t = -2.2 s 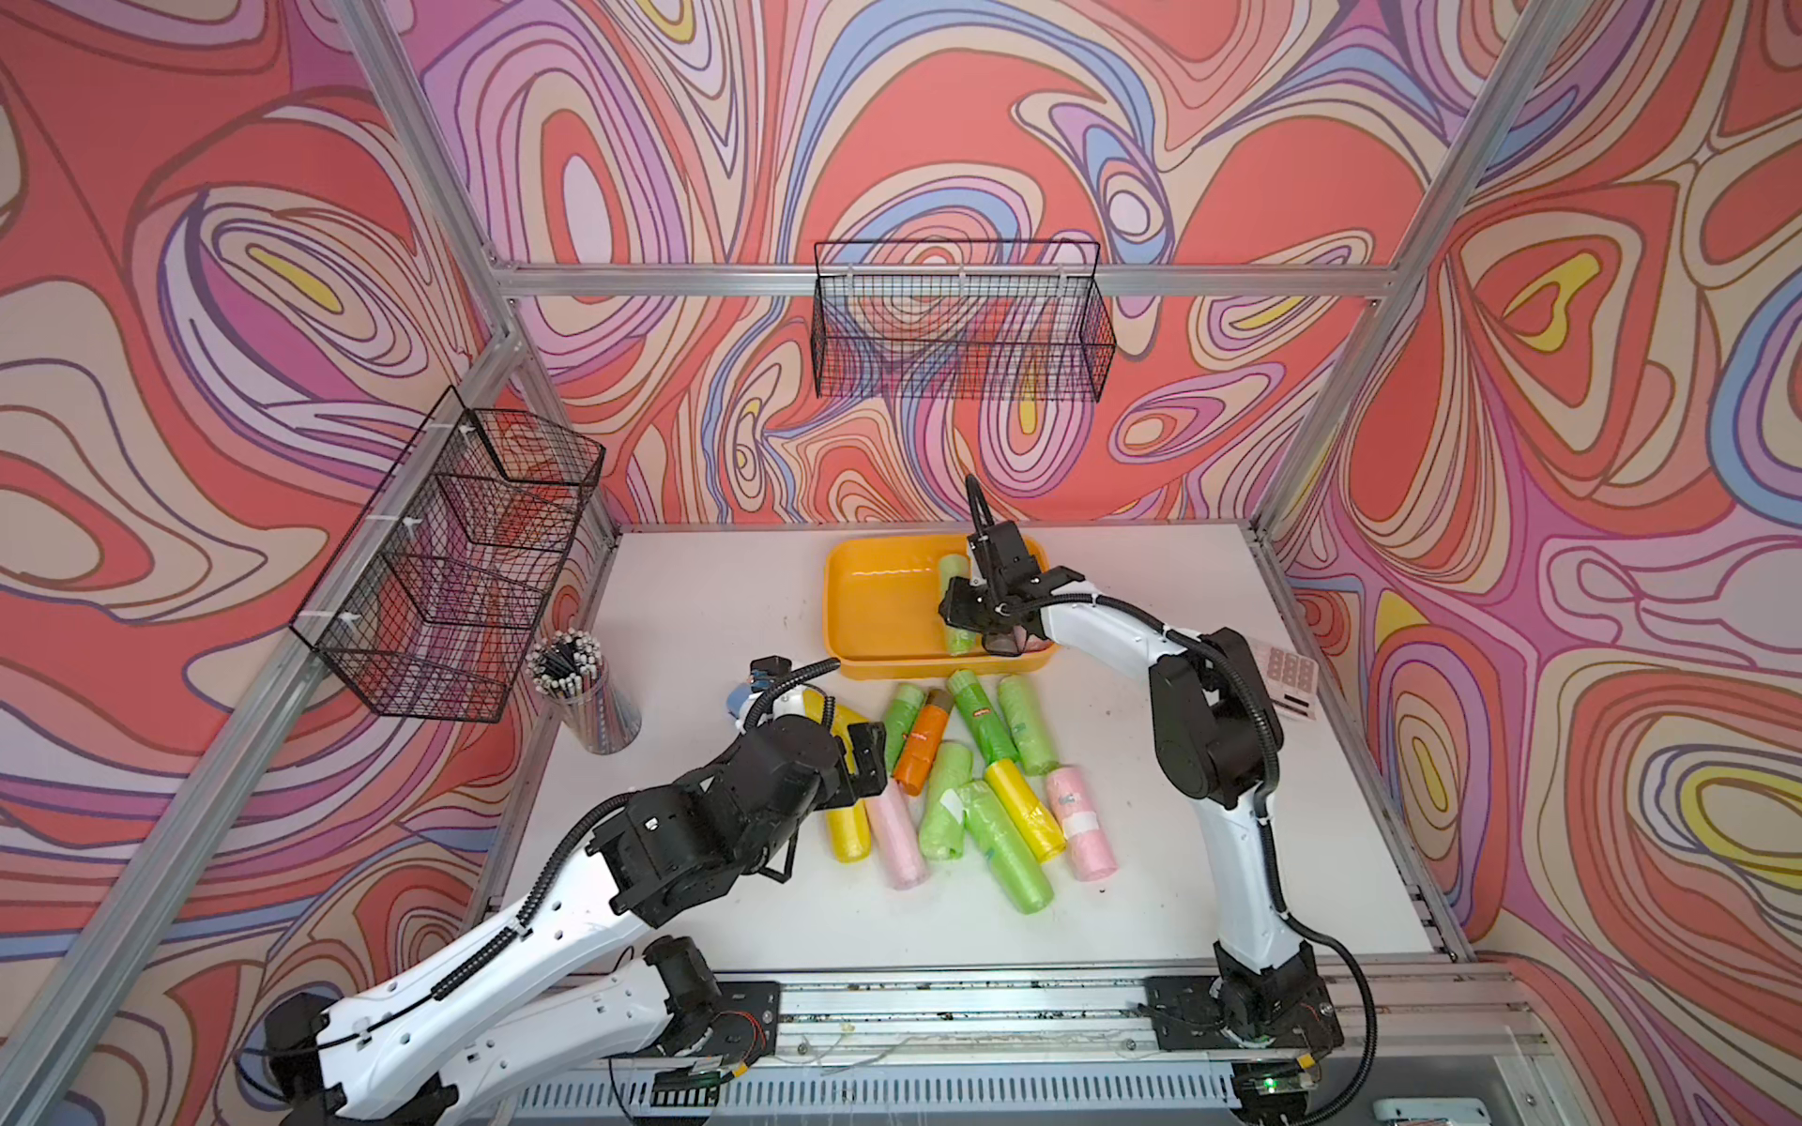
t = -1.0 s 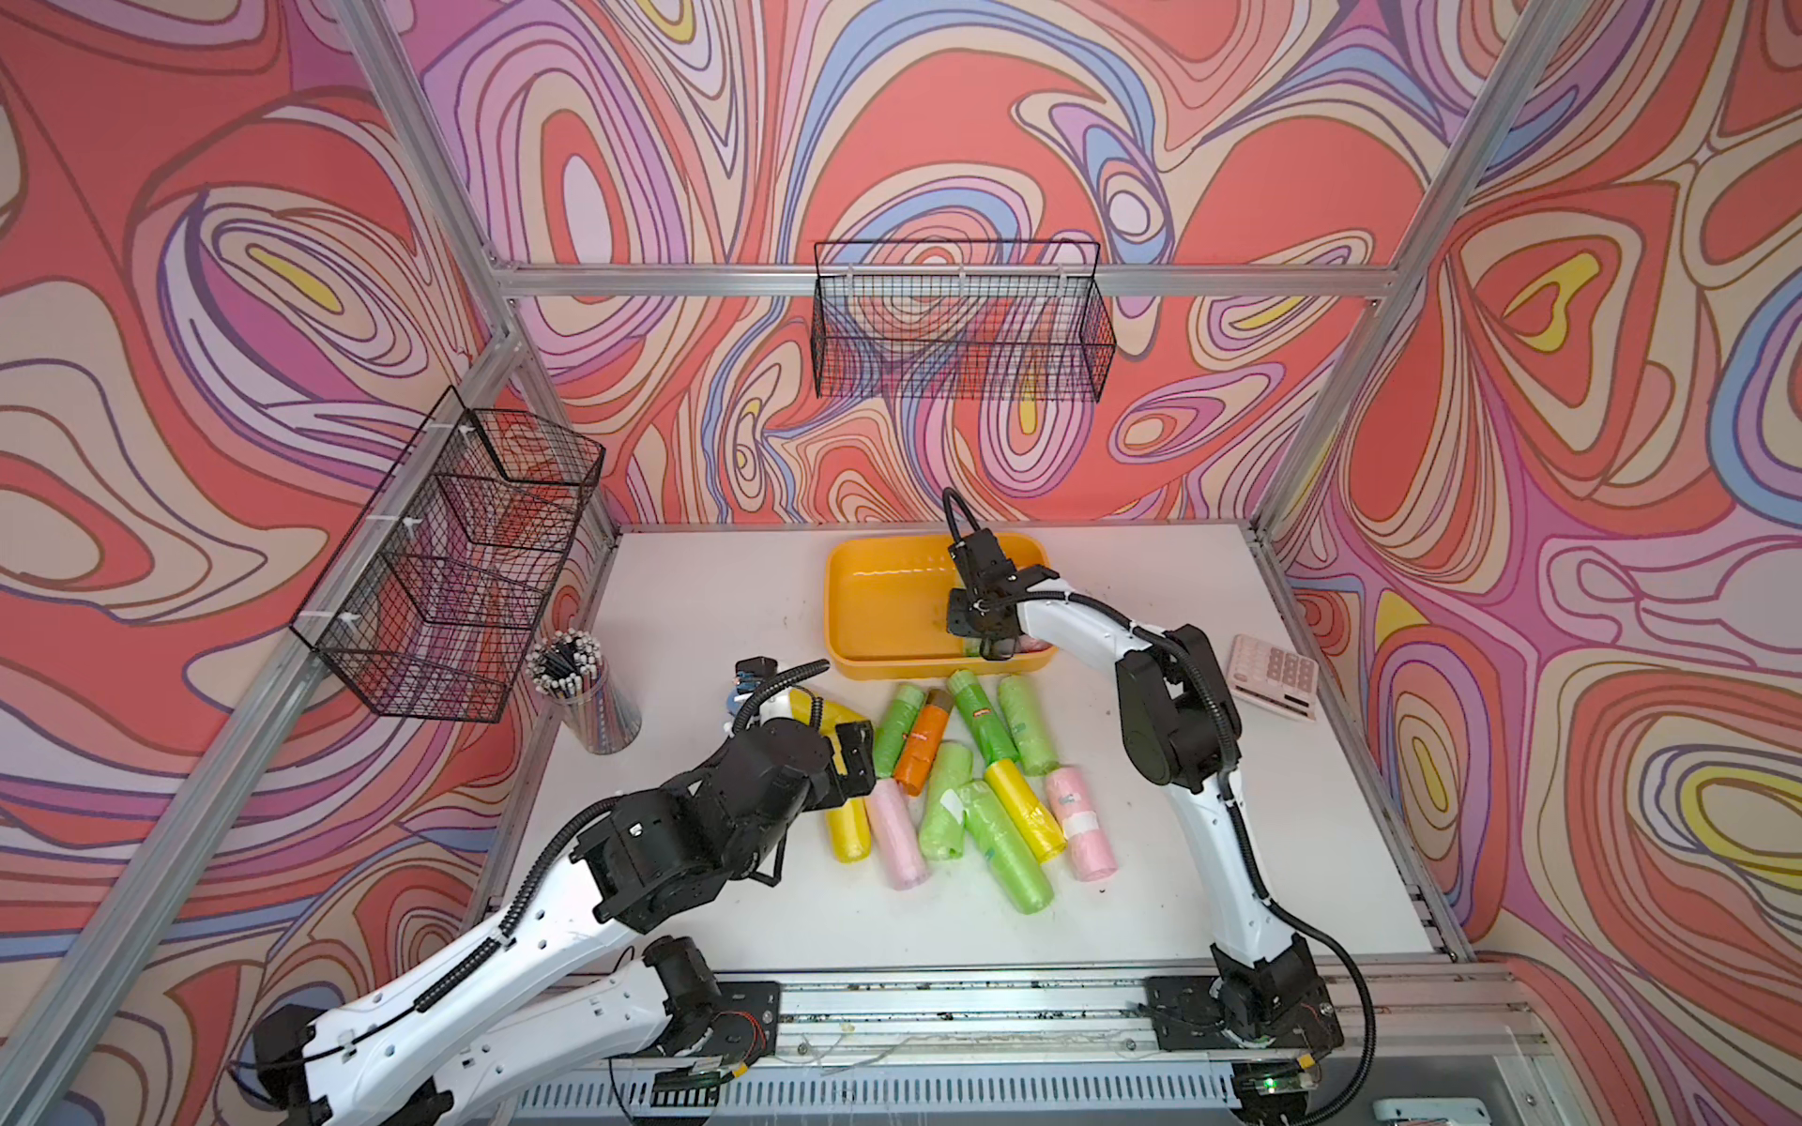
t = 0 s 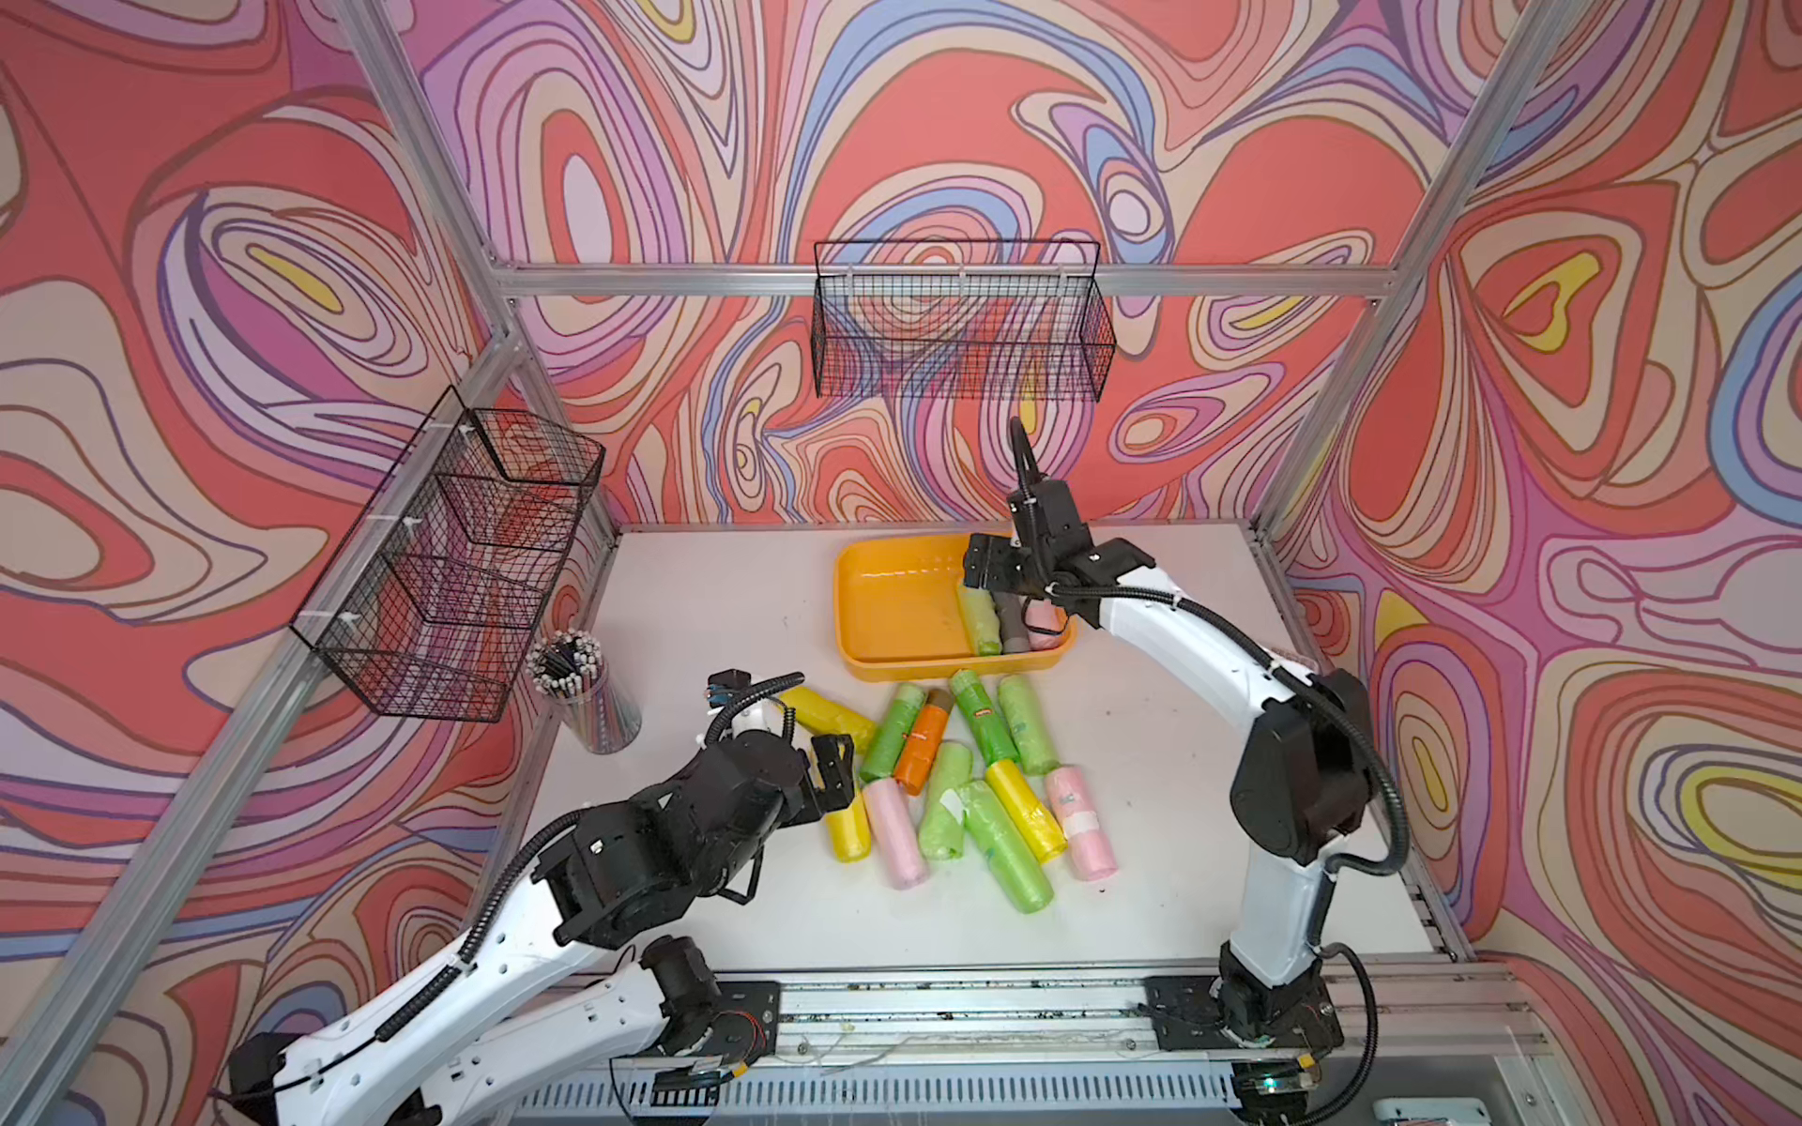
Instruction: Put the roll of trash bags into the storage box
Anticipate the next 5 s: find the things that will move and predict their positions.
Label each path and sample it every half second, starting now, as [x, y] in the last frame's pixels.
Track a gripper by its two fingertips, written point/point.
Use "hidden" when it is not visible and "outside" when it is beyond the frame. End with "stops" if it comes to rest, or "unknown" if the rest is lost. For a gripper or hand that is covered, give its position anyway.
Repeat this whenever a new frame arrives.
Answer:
left gripper: [842, 738]/[845, 802] [850, 758]/[856, 815] [857, 783]/[864, 833] [852, 810]/[862, 858] [838, 812]/[857, 858] [833, 804]/[861, 838] [828, 797]/[864, 819] [832, 796]/[868, 818] [837, 793]/[873, 815] [845, 791]/[883, 815] [860, 788]/[898, 813]
right gripper: [971, 538]/[966, 586] [1011, 630]/[1024, 678] [1044, 713]/[1074, 761] [1051, 747]/[1086, 795] [1053, 760]/[1090, 808] [1055, 762]/[1091, 809] [1056, 763]/[1092, 811] [1051, 765]/[1087, 810] stops

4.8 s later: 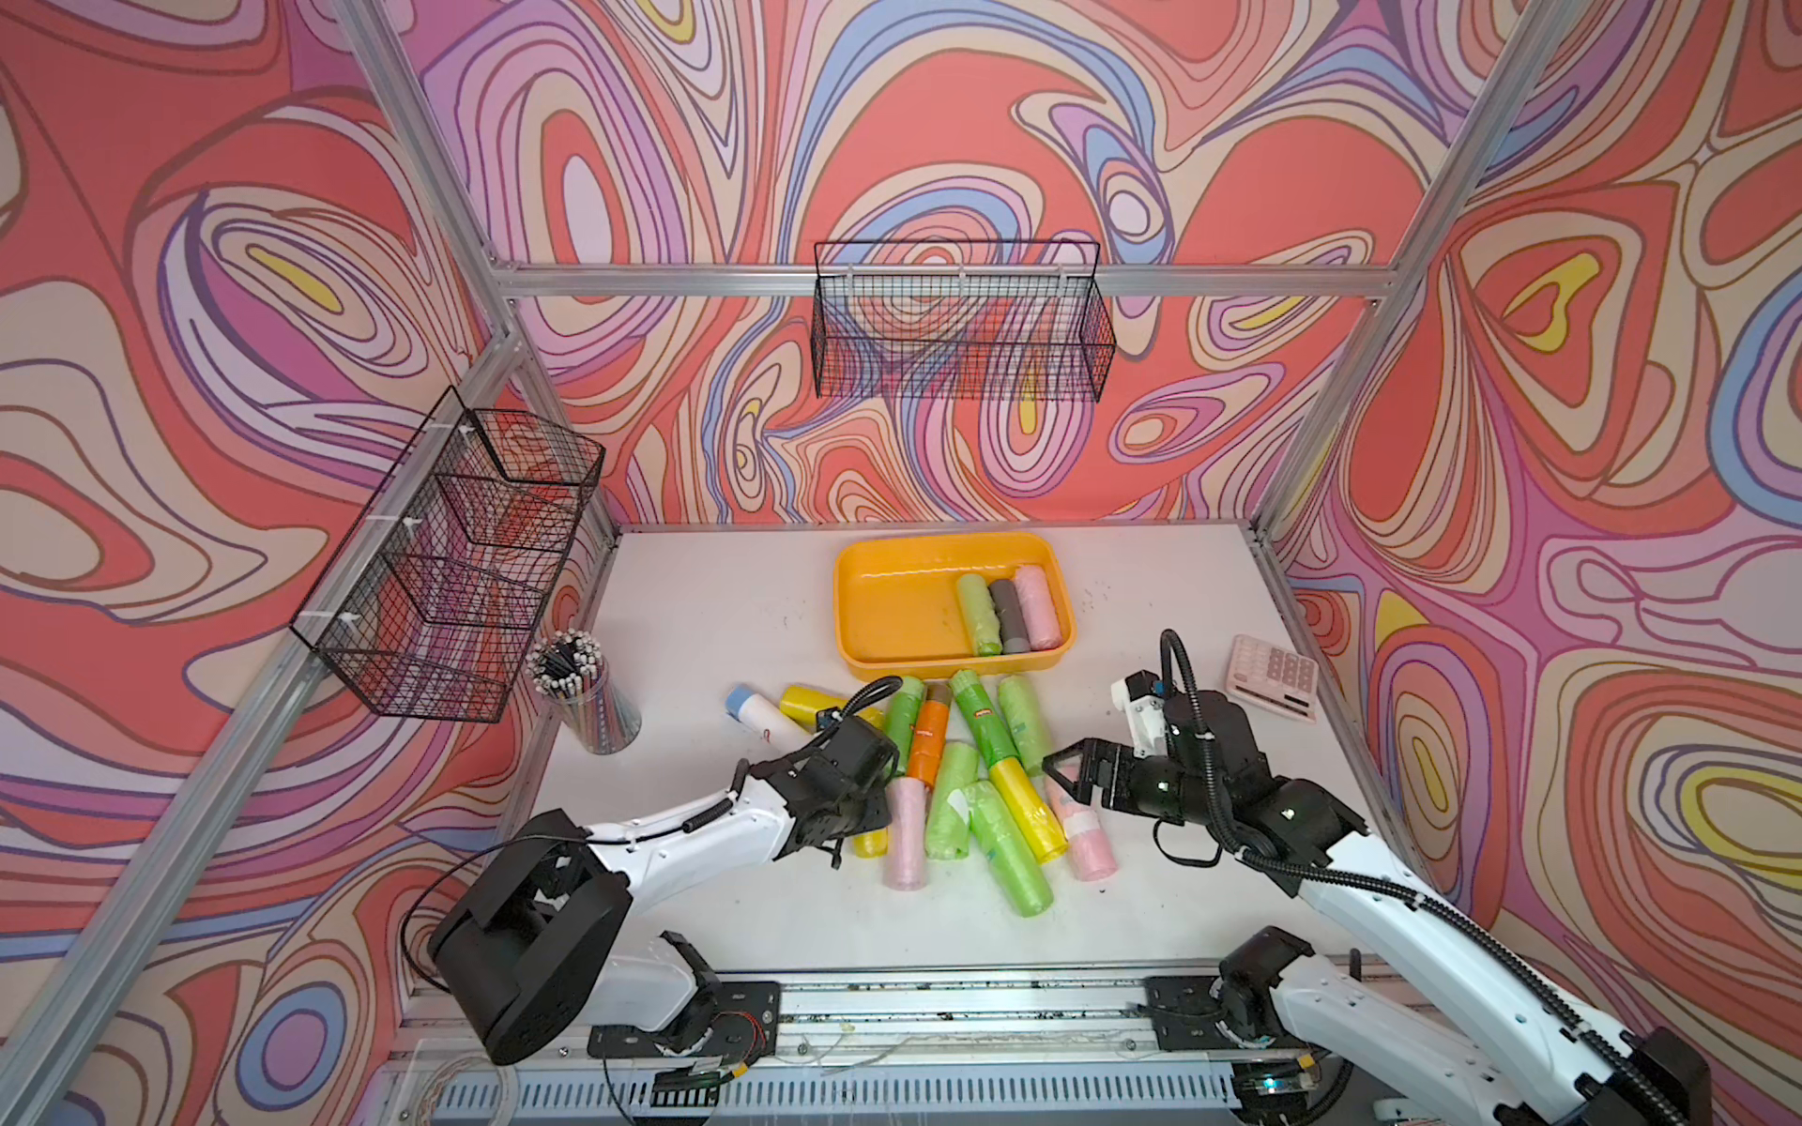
yellow trash bag roll: [864, 808] [886, 795] [897, 778] [914, 756] [941, 729] [956, 692] [963, 653] [966, 619] stops
left gripper: [850, 791]/[890, 816] [874, 783]/[911, 808] [886, 767]/[923, 792] [903, 745]/[939, 770] [929, 720]/[966, 743] [942, 682]/[980, 703] [949, 642]/[986, 656] [952, 613]/[989, 624] [947, 602]/[984, 606] stops
right gripper: [1045, 760]/[1081, 802] [1042, 757]/[1078, 800] [1044, 755]/[1081, 799] [1047, 757]/[1084, 802] [1045, 755]/[1079, 800] [1049, 754]/[1083, 801] [1056, 754]/[1090, 802] [1067, 756]/[1097, 804] [1078, 756]/[1102, 803] stops

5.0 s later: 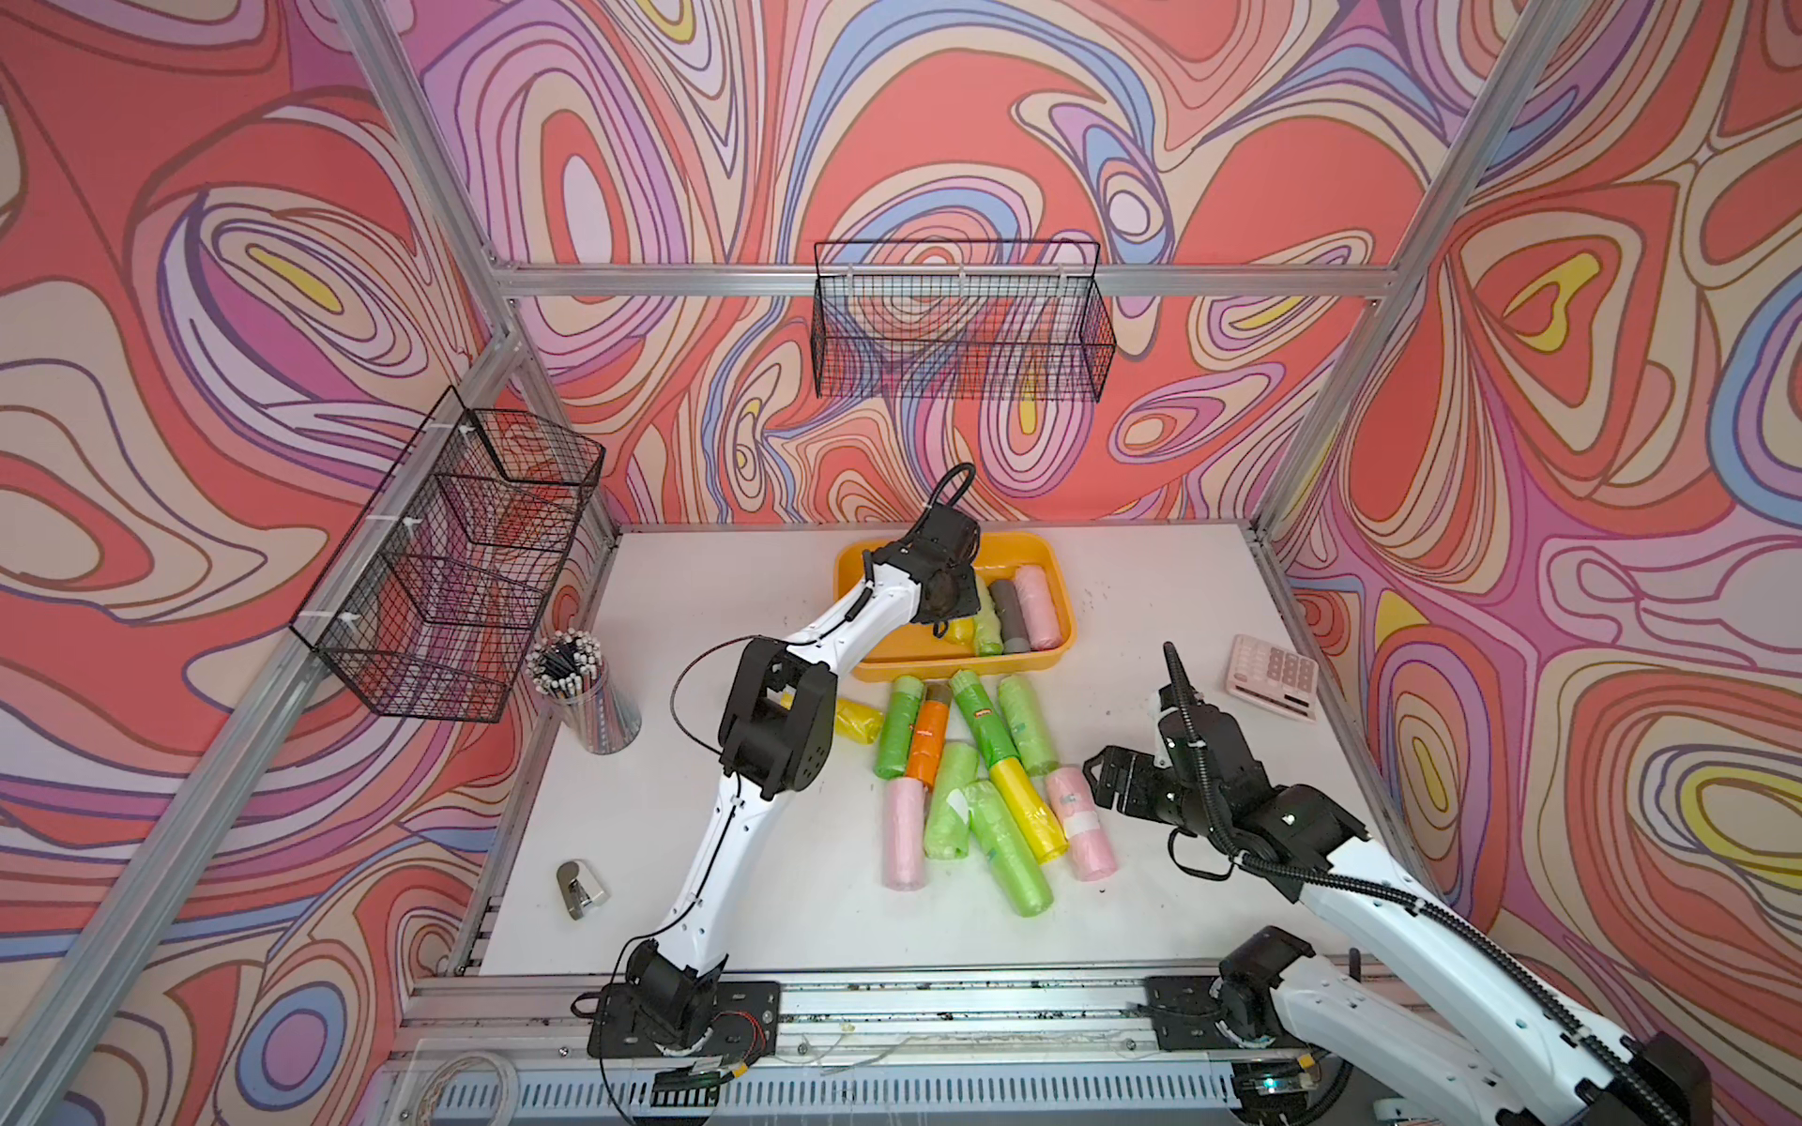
left gripper: [938, 605]/[977, 605] [983, 577]/[988, 614] [988, 549]/[994, 591] [983, 602]/[988, 650] [966, 670]/[968, 725] [924, 729]/[924, 788] [918, 738]/[918, 797] [912, 743]/[915, 802] [908, 757]/[908, 816] stops
right gripper: [1084, 763]/[1101, 808] [1084, 766]/[1101, 811] [1081, 768]/[1101, 811] [1081, 766]/[1101, 811] [1085, 782]/[1101, 821] [1090, 791]/[1101, 830] [1073, 799]/[1092, 833] [1076, 802]/[1092, 839] [1080, 798]/[1095, 832] [1081, 790]/[1093, 826] [1076, 783]/[1088, 818]

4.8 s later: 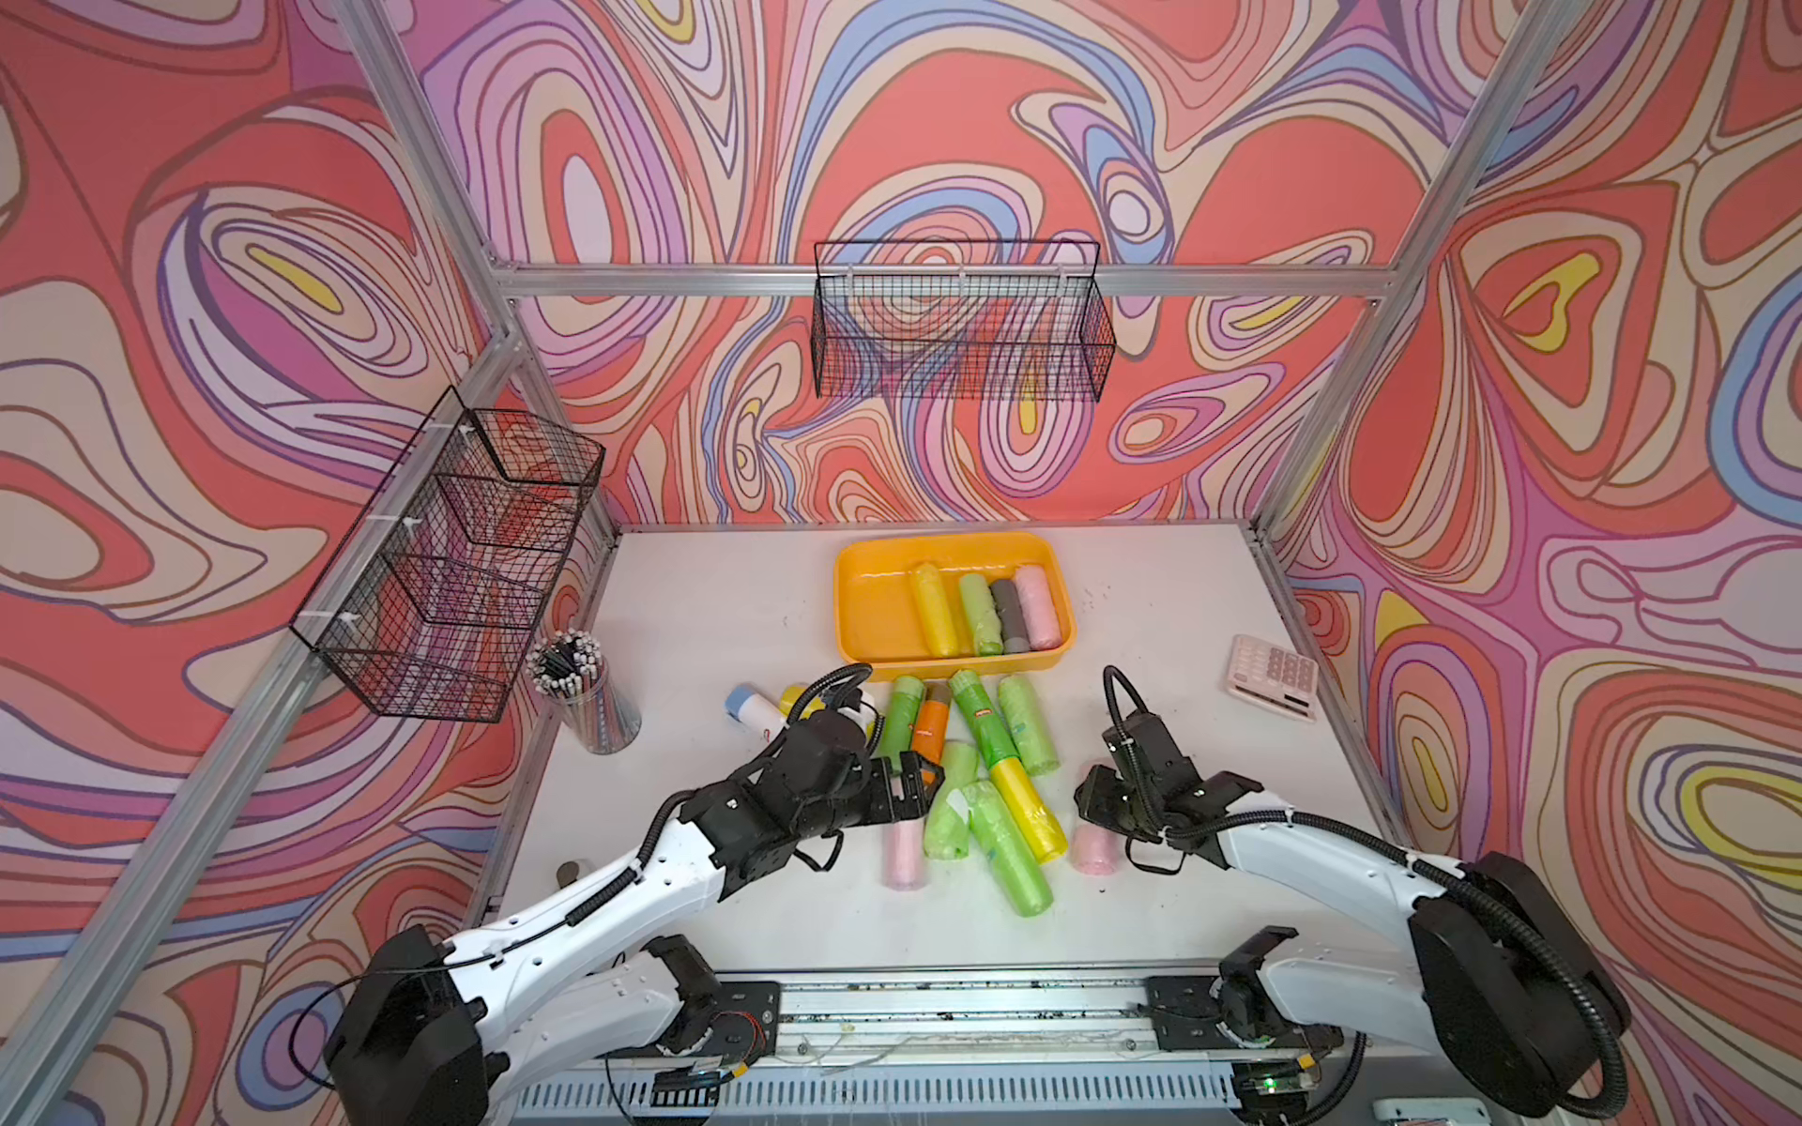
pink roll with white label: [1095, 819] [1088, 810] [1083, 797] [1073, 779] [1049, 749] [1009, 700] [974, 653] [953, 629] [938, 617] [922, 614] [919, 618]
left gripper: [924, 754]/[924, 816] [919, 757]/[919, 819] [922, 765]/[914, 825] [907, 774]/[890, 833] [884, 782]/[864, 843] [874, 763]/[857, 828] [873, 738]/[859, 806] [875, 736]/[862, 803] [882, 739]/[871, 805] stops
right gripper: [1078, 785]/[1090, 822] [1071, 778]/[1085, 813] [1064, 766]/[1080, 799] [1053, 747]/[1072, 780] [1029, 716]/[1050, 748] [991, 667]/[1014, 697] [957, 623]/[979, 650] [936, 601]/[959, 627] [921, 590]/[943, 615] [905, 588]/[927, 616] [904, 594]/[925, 622]

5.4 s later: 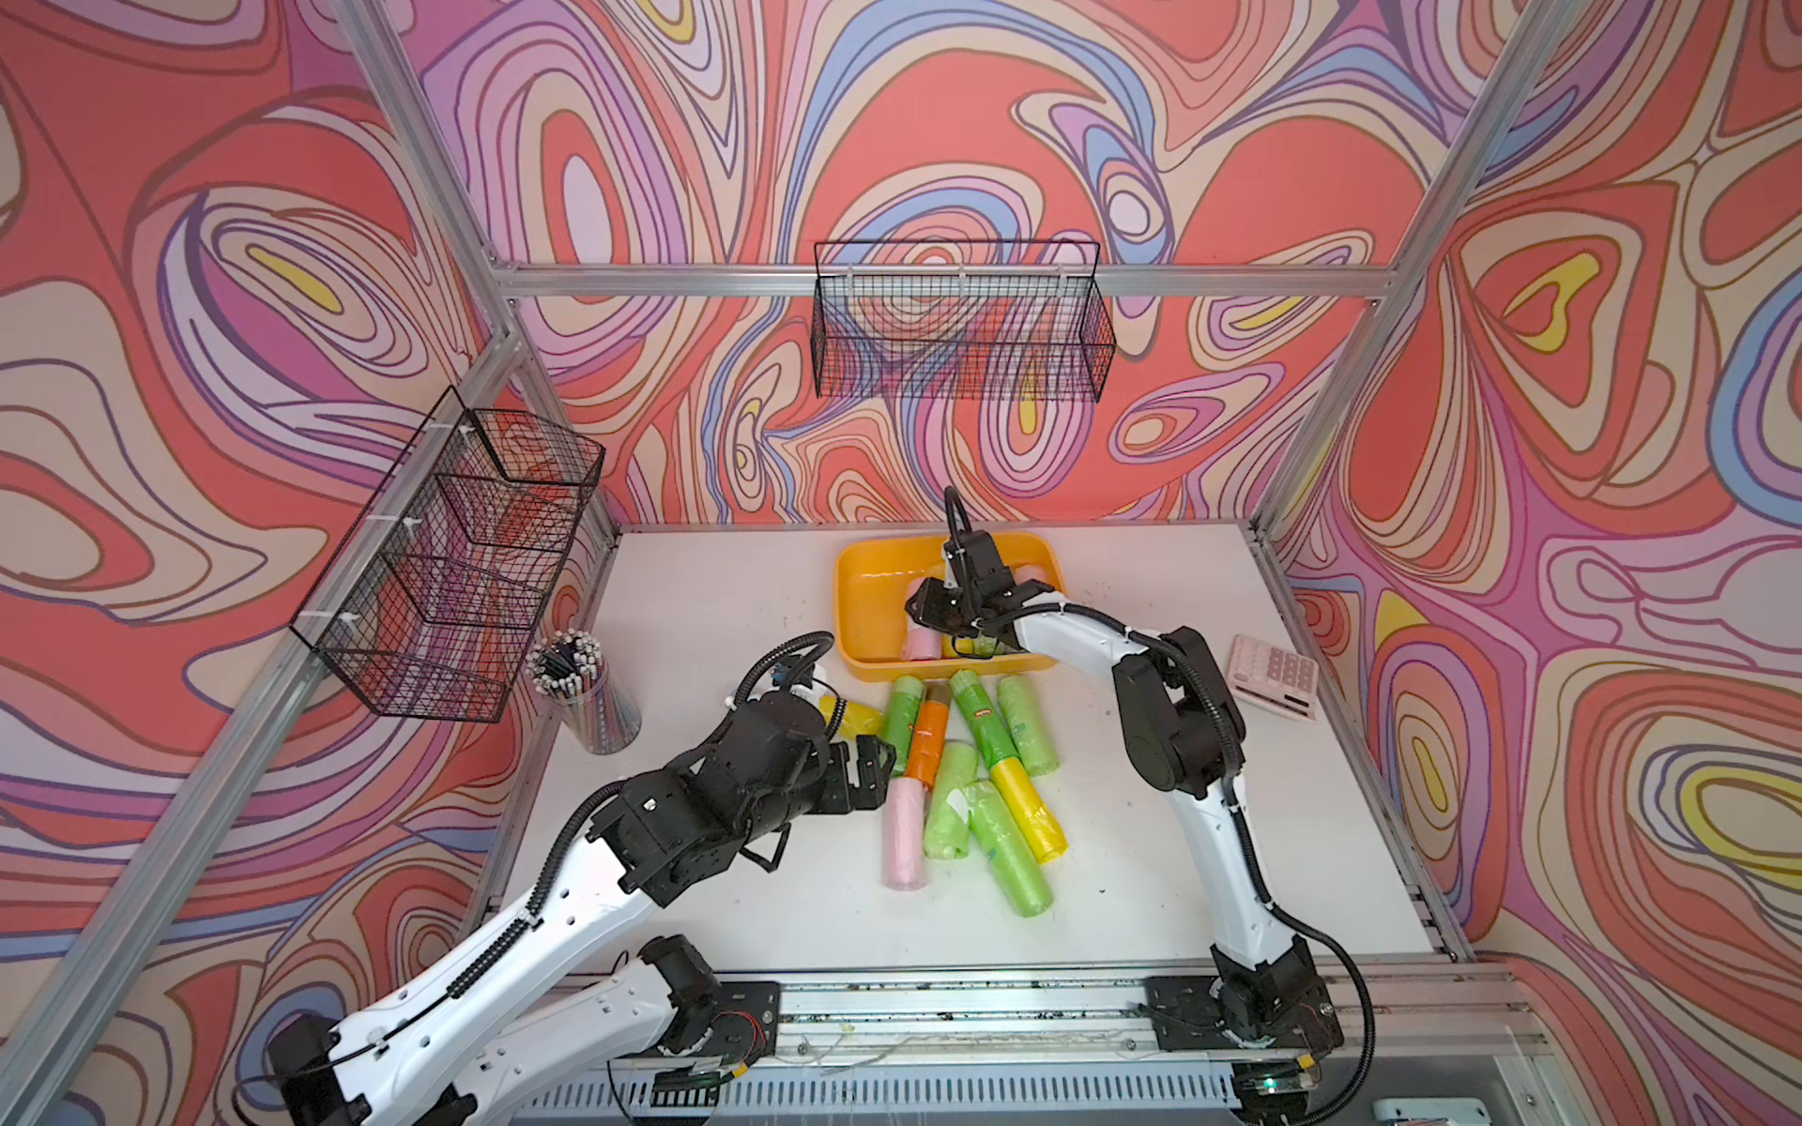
pink roll with white label: [921, 622] [917, 623] [897, 625] [869, 625] stops
left gripper: [887, 740]/[878, 805] [885, 741]/[876, 808] [877, 746]/[867, 811] [865, 744]/[859, 808] [825, 732]/[833, 797] [771, 709]/[797, 763] [761, 707]/[788, 752] [755, 700]/[783, 739] stops
right gripper: [907, 600]/[926, 628] [907, 596]/[926, 625] [913, 575]/[926, 607] [941, 553]/[948, 591] [1000, 602]/[1014, 645] [1031, 645]/[1039, 690] [1028, 650]/[1039, 698] stops

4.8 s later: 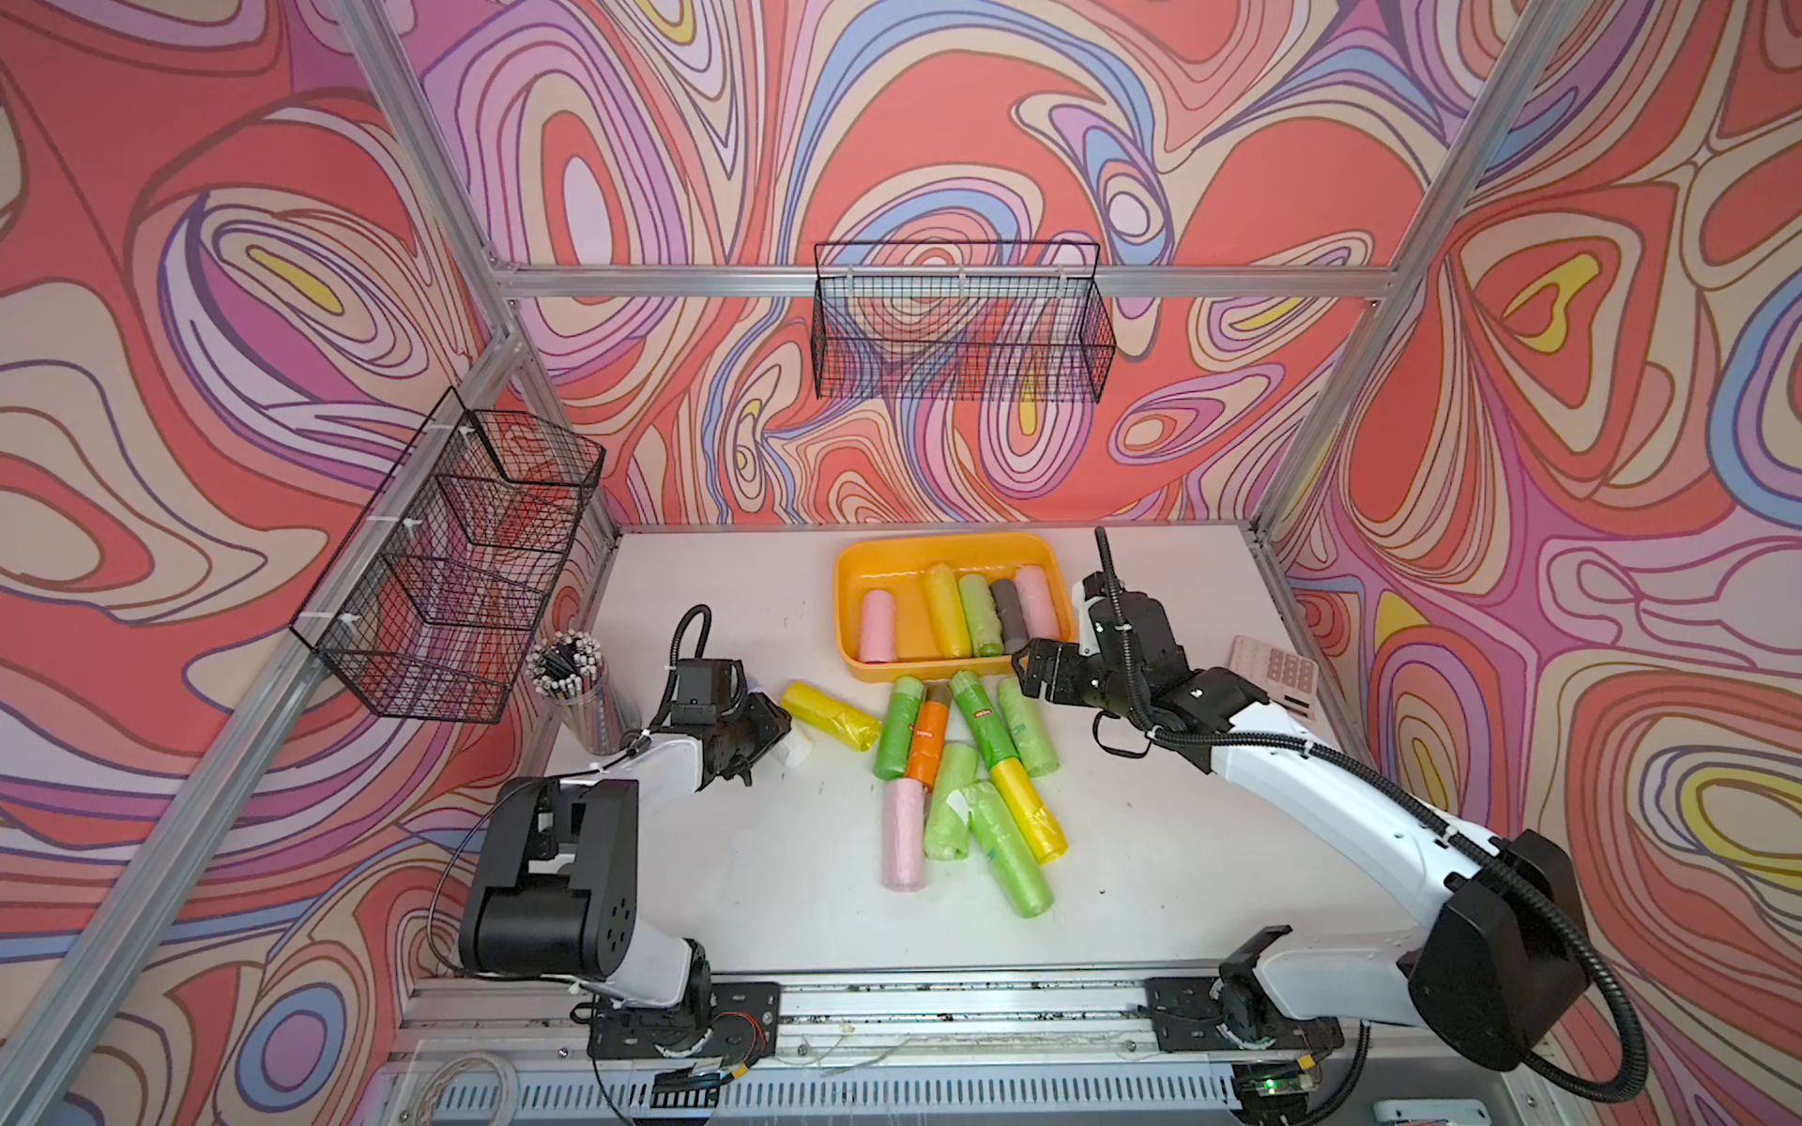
white roll with blue end: [774, 721] [771, 715] [773, 693] [793, 677] [831, 662] [865, 642] [888, 621] [911, 600] stops
left gripper: [766, 695]/[788, 729] [766, 692]/[785, 726] [768, 678]/[785, 712] [789, 666]/[804, 703] [828, 647]/[843, 687] [861, 627]/[880, 663] [881, 612]/[907, 638] [901, 597]/[933, 612] stops
right gripper: [1017, 650]/[1028, 695] [1017, 650]/[1028, 695] [1002, 662]/[1022, 703] [997, 667]/[1019, 707] [1002, 673]/[1023, 715] [1008, 681]/[1029, 726] [1008, 687]/[1032, 733] [1008, 693]/[1035, 740] stops

